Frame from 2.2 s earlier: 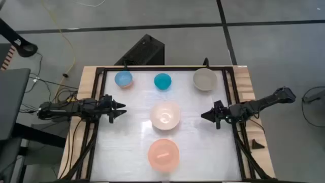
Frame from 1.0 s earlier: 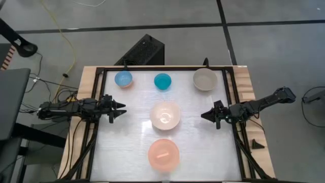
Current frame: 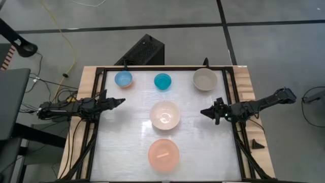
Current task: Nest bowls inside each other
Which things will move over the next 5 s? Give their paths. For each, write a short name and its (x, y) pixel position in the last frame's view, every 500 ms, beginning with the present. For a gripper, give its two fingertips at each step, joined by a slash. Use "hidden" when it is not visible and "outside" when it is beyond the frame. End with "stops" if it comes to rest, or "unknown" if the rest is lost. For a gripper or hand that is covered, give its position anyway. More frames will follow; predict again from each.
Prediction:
robot's left gripper: (124, 99)/(126, 99) (122, 96)/(123, 94) (122, 95)/(123, 94) (121, 89)/(119, 89) (114, 83)/(113, 89) (136, 87)/(137, 96) (139, 84)/(140, 92) (139, 86)/(140, 94) (139, 89)/(140, 98) stops
robot's right gripper: (200, 112)/(200, 111) (202, 101)/(201, 101) (219, 83)/(217, 82) (185, 80)/(186, 78) (170, 84)/(172, 82) (178, 96)/(179, 94) (179, 129)/(180, 128) (176, 150)/(178, 147) (171, 157)/(175, 153) (168, 153)/(172, 149) (177, 146)/(181, 142)

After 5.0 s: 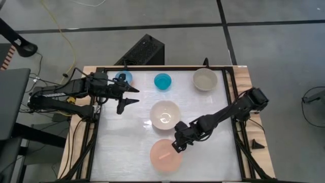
peach bowl: (166, 156) (160, 152) (154, 149) (148, 145) (160, 120) (167, 115) stops
robot's left gripper: (139, 92)/(139, 100) (139, 91)/(139, 100) (139, 91)/(140, 100) (139, 92)/(139, 100) (139, 90)/(140, 99) (139, 87)/(140, 95) (139, 86)/(141, 93) stops
robot's right gripper: (177, 146)/(181, 142) (173, 152)/(177, 148) (165, 159)/(166, 158) (152, 137)/(152, 136) (172, 105)/(172, 105) (174, 105)/(175, 104) (171, 109)/(173, 105) (170, 103)/(174, 97) (183, 91)/(186, 88) (191, 91)/(196, 87) (194, 86)/(200, 83)

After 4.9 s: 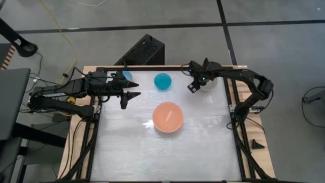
peach bowl: (168, 117) (168, 117) (168, 117) (166, 121) (161, 129) (162, 128) (163, 125) stops
gray-beige bowl: (205, 80) (193, 85) (181, 90) (174, 94) (169, 102) (165, 118) (163, 124) stops
robot's left gripper: (139, 85)/(141, 93) (139, 85)/(141, 93) (139, 84)/(141, 92) (142, 87)/(144, 94) (146, 87)/(148, 94) (146, 86)/(148, 93) (146, 86)/(148, 93) (146, 86)/(148, 94) (141, 89)/(143, 96) (134, 82)/(137, 89) (128, 82)/(132, 87)
robot's right gripper: (195, 87)/(200, 83) (196, 95)/(199, 93) (182, 95)/(182, 95) (174, 106)/(174, 105) (170, 109)/(171, 108) (168, 130)/(168, 129) (166, 136)/(166, 135) (164, 139)/(165, 132) (155, 120)/(157, 115) (164, 94)/(165, 89) (172, 89)/(174, 84)

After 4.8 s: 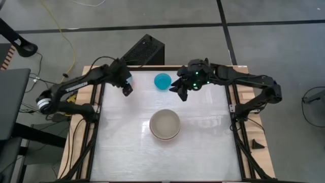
blue and orange bowl: (124, 79) (124, 79) (123, 80) (131, 89) (140, 96) (149, 101) (157, 108) (164, 116) (167, 121) (165, 122) (164, 123)
robot's left gripper: (128, 82)/(132, 87) (126, 81)/(130, 86) (126, 86)/(130, 90) (134, 95)/(135, 95) (146, 91)/(146, 91) (148, 105)/(148, 105) (156, 121)/(156, 121) (165, 127)/(165, 127) (165, 131)/(165, 132) (166, 132)/(166, 136) (171, 125)/(170, 132)
robot's right gripper: (169, 90)/(171, 85) (176, 89)/(178, 84) (176, 89)/(178, 85) (176, 89)/(178, 84) (178, 88)/(180, 83) (179, 85)/(181, 81) (183, 83)/(186, 79) (189, 76)/(192, 72) (192, 72)/(196, 68) stops

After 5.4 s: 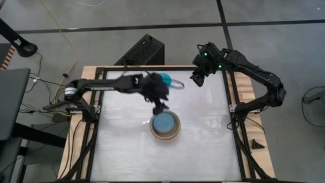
small teal bowl: (162, 81) (162, 81) (162, 81) (162, 81) (163, 82) (163, 83) (162, 88) (158, 86) (160, 99) (162, 111) (164, 124)
robot's left gripper: (169, 101)/(169, 109) (151, 71)/(153, 78) (128, 62)/(131, 69) (112, 65)/(115, 72) (113, 75)/(115, 79) (114, 77)/(115, 81) (114, 77)/(115, 81) (114, 76)/(116, 81) (118, 75)/(120, 80) stops
robot's right gripper: (190, 78)/(192, 73) (172, 89)/(173, 84) (159, 90)/(161, 86) (160, 89)/(162, 85) (160, 89)/(162, 85) (162, 92)/(164, 88) (159, 92)/(160, 92) (158, 91)/(158, 91) (160, 115)/(160, 115) (162, 131)/(162, 130) (162, 137)/(163, 131)

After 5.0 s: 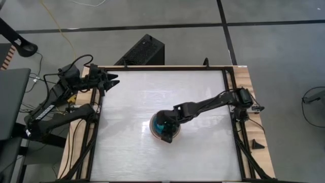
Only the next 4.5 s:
robot's left gripper: (118, 76)/(120, 80) (118, 79)/(119, 85) (102, 86)/(103, 91) (108, 92)/(110, 96) (121, 92)/(122, 96) (125, 99)/(127, 102) (127, 107)/(129, 112) (124, 111)/(127, 116) stops
robot's right gripper: (162, 137)/(163, 131) (161, 122)/(164, 115) (178, 111)/(180, 105) (198, 107)/(198, 103) (197, 112)/(196, 109) (197, 114)/(197, 111) (198, 117)/(199, 114) stops

